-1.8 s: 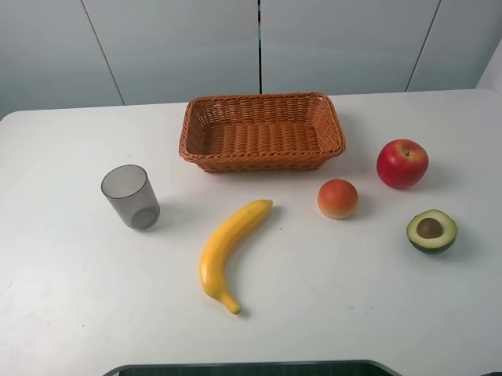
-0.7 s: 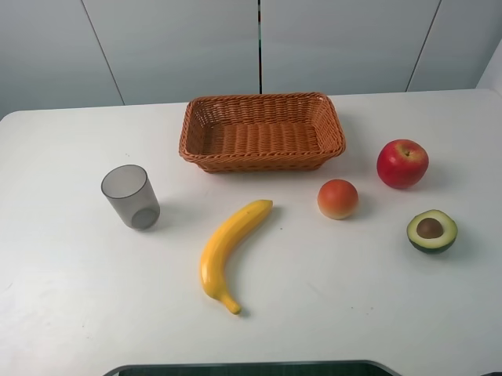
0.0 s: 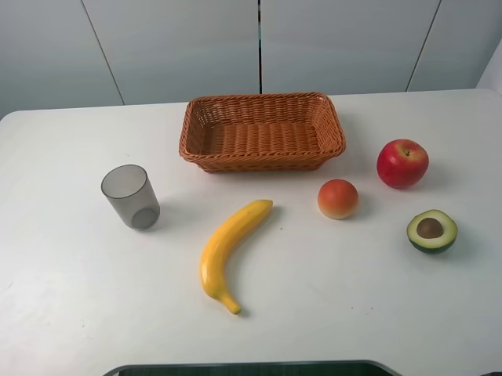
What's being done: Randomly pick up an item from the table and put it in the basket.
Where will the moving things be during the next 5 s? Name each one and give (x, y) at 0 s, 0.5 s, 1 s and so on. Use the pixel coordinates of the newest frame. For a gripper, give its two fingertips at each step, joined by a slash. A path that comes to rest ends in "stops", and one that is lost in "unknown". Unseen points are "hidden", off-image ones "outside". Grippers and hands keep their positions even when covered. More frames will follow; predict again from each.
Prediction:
black robot gripper: outside outside outside outside (422, 133)/(488, 144) (301, 188)/(379, 188) (203, 233)/(276, 224) (193, 226)/(263, 226) (195, 231)/(261, 233) (203, 241)/(255, 243) (214, 250)/(248, 252)

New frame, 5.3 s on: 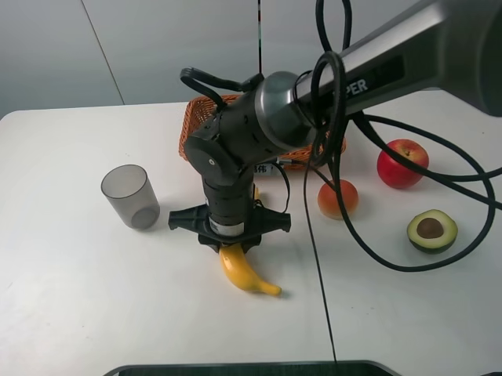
yellow banana: (236, 241) (236, 241) (251, 220) (282, 160) (276, 114) (261, 109) (262, 115) (260, 136) stops
black robot gripper: (218, 252)/(245, 252) (219, 254)/(245, 253) (228, 235)/(256, 219) (282, 181)/(292, 163) (288, 135)/(295, 115) (272, 129)/(279, 111) (271, 133)/(279, 114) (274, 142)/(286, 110) (293, 127)/(332, 106) (338, 121)/(402, 114) (426, 133)/(500, 141)

